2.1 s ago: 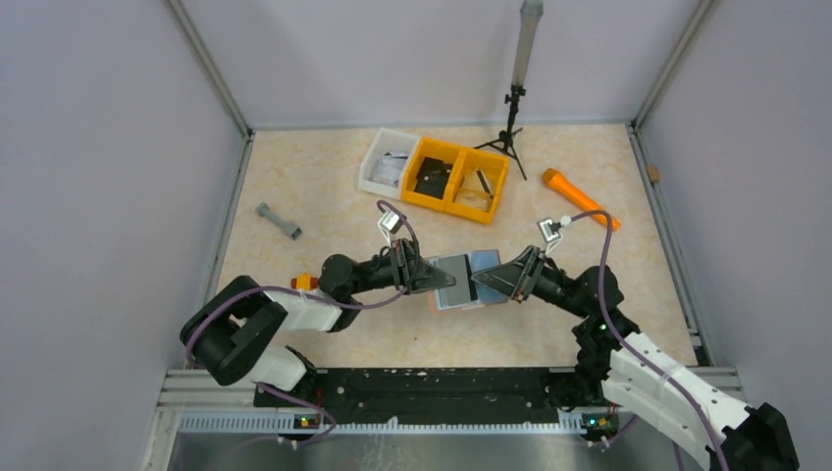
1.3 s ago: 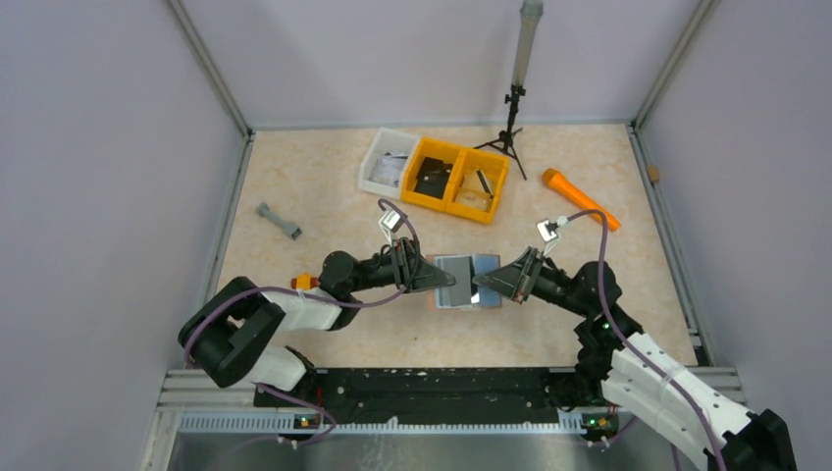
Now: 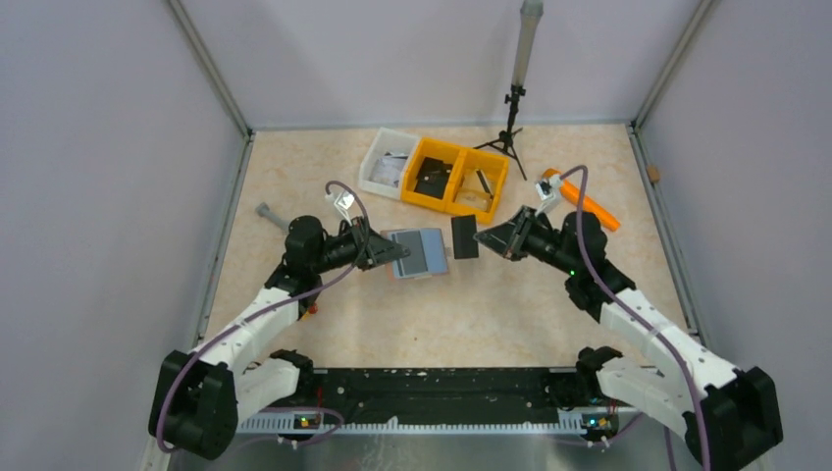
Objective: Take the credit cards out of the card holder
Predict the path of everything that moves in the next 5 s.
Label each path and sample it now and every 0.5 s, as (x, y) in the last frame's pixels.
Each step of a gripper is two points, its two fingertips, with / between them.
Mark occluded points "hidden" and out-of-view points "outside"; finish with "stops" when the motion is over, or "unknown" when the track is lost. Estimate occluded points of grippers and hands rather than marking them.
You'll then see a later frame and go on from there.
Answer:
card holder with blue sleeves: (415, 252) (390, 265) (391, 265) (390, 265) (391, 266) (397, 270) (407, 271) (429, 268) (440, 269) (445, 274) (451, 275)
plain black credit card: (464, 237) (442, 165) (433, 160) (430, 176) hidden (433, 177) stops
robot's left gripper: (408, 250)/(409, 250) (386, 261)/(386, 261) (385, 262)/(386, 262) (384, 262)/(385, 261) (385, 262)/(385, 261) (390, 267)/(391, 267) (400, 276)/(400, 276) (422, 280)/(422, 280) (430, 267)/(433, 265) stops
robot's right gripper: (477, 234)/(477, 234) (449, 163)/(449, 163) (433, 154)/(433, 154) (433, 155)/(433, 155) (429, 164)/(434, 157) (430, 178)/(447, 166) (440, 276)/(455, 269) (454, 298)/(469, 292) (457, 285)/(475, 281) (452, 280)/(463, 278) (455, 280)/(459, 279)

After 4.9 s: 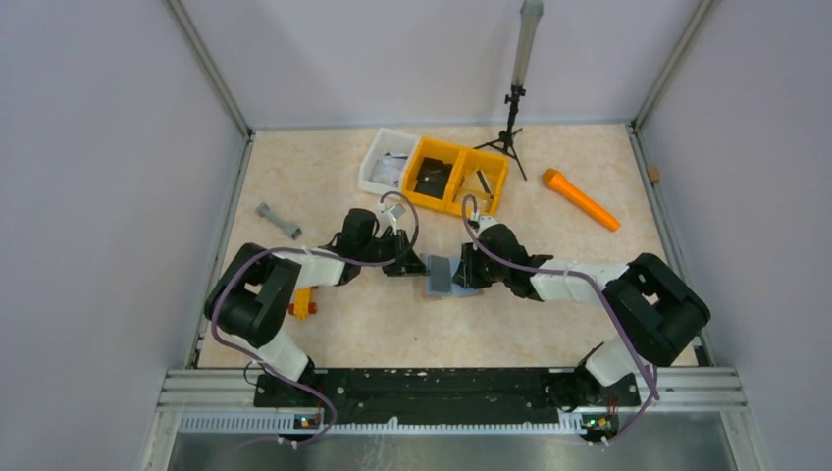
robot's right gripper: (454, 278)/(460, 278) (450, 280)/(455, 279) (439, 277)/(453, 275) (439, 283)/(446, 283) (449, 283)/(449, 283) (457, 282)/(465, 282) (464, 271)/(477, 270) (430, 278)/(447, 275) (437, 279)/(441, 279) (451, 280)/(451, 279) (475, 283)/(475, 283)

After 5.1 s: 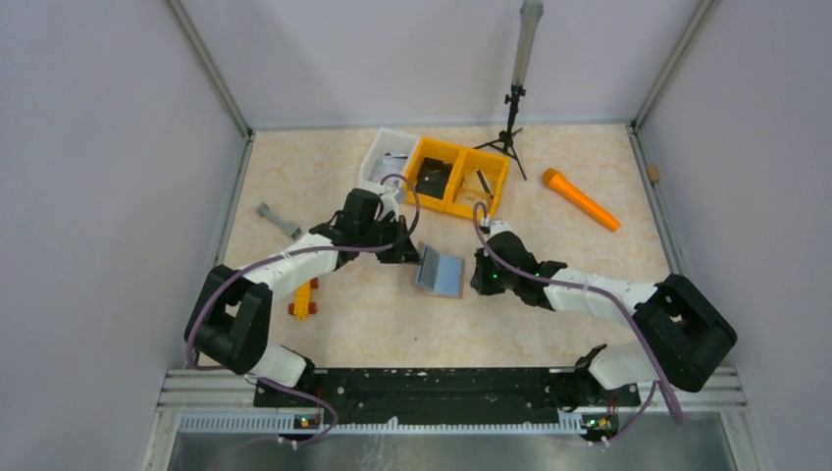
card holder with blue sleeves: (441, 271) (436, 279) (443, 286) (441, 288) (438, 290) (436, 293) (440, 298) (438, 299) (440, 296) (441, 281) (443, 265)
black credit card with chip: hidden hidden hidden (431, 285) (441, 290) (446, 296) (451, 299) (452, 300) (453, 297) (455, 279) (457, 260)
robot's left gripper: (421, 260)/(421, 260) (424, 269)/(424, 269) (431, 273)/(431, 273) (431, 274)/(431, 274) (426, 277)/(426, 277) (416, 286)/(416, 286) (418, 288)/(422, 288) (421, 293)/(436, 289) (435, 296)/(436, 296) (434, 278)/(435, 277) (437, 261)/(437, 261)
robot's right gripper: (473, 282)/(474, 282) (460, 278)/(461, 278) (459, 291)/(460, 291) (454, 290)/(454, 290) (457, 290)/(459, 290) (461, 288)/(486, 288) (475, 300)/(483, 301) (477, 302)/(478, 302) (477, 302)/(478, 302) (467, 289)/(490, 289) (466, 283)/(478, 288)

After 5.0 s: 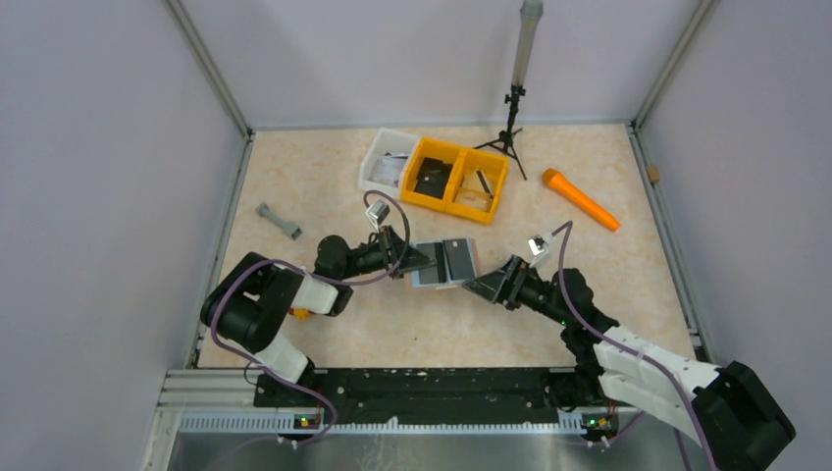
robot's left gripper: (437, 261)/(437, 261) (437, 264)/(437, 264) (436, 268)/(436, 268) (436, 270)/(436, 270) (438, 271)/(438, 271) (418, 262)/(427, 259) (421, 271)/(428, 270) (451, 278)/(455, 277) (456, 276)/(460, 276) (455, 272)/(455, 272) (450, 268)/(450, 268)
robot's right gripper: (466, 282)/(478, 287) (467, 275)/(475, 278) (475, 275)/(481, 277) (467, 276)/(473, 279) (467, 271)/(467, 271) (472, 270)/(472, 271) stops

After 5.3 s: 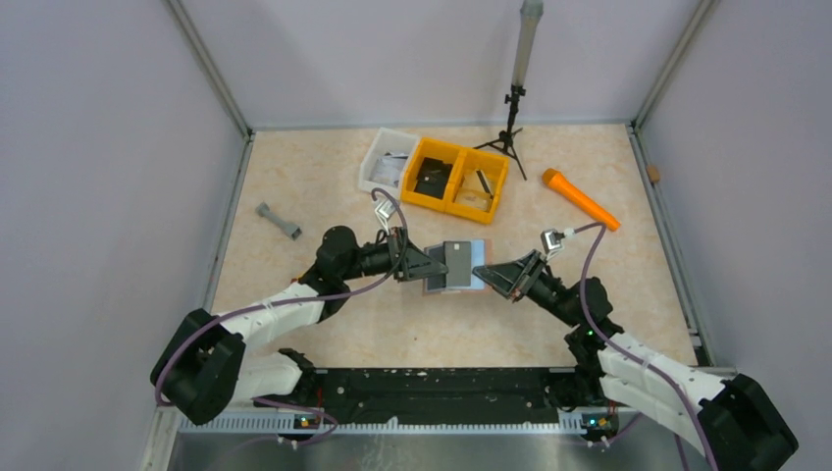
card holder with blue sleeves: (458, 267) (457, 268) (457, 270) (456, 272) (469, 264) (489, 265) (504, 256) (513, 258) (517, 263) (517, 264) (508, 264)
black credit card with chip: (458, 264) (456, 265) (456, 267) (457, 269) (448, 262) (430, 238) (418, 183) (427, 172) (434, 176) stops
robot's left gripper: (447, 267)/(447, 267) (445, 268)/(445, 268) (446, 270)/(446, 270) (447, 273)/(447, 273) (439, 266)/(439, 266) (422, 244)/(422, 244) (410, 171)/(410, 171) (419, 173)/(419, 173) (428, 159)/(428, 159) (426, 156)/(429, 169) (410, 147)/(432, 178)
robot's right gripper: (476, 268)/(475, 268) (472, 266)/(472, 269) (471, 267)/(471, 270) (469, 270)/(469, 271) (482, 263)/(482, 264) (496, 265)/(497, 265) (512, 255)/(512, 256) (516, 260)/(516, 260) (523, 264)/(523, 265) (524, 266)/(525, 266) (513, 264)/(513, 264)

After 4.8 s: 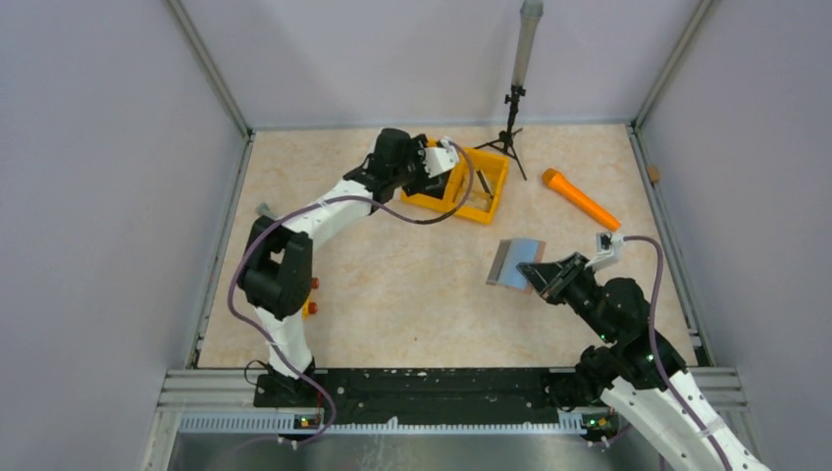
card holder with blue sleeves: (516, 264) (492, 263) (471, 262) (467, 257) (464, 253) (462, 255) (460, 258) (457, 261) (451, 263) stops
robot's left gripper: (415, 153)/(426, 177) (397, 182)/(426, 190) (421, 234)/(427, 232) (430, 240)/(426, 239) (433, 244)/(431, 240) (449, 254)/(443, 252) (446, 252)/(444, 252) (444, 257)/(444, 257) (432, 260)/(433, 260) (438, 262)/(439, 262) (440, 266)/(441, 266)
robot's right gripper: (521, 264)/(522, 265) (494, 260)/(495, 260) (484, 262)/(484, 262) (482, 255)/(482, 255) (483, 253)/(483, 253) (485, 254)/(485, 254) (484, 259)/(484, 259) (487, 253)/(499, 251) (484, 257)/(497, 253) (448, 274)/(455, 270) (446, 272)/(449, 270)

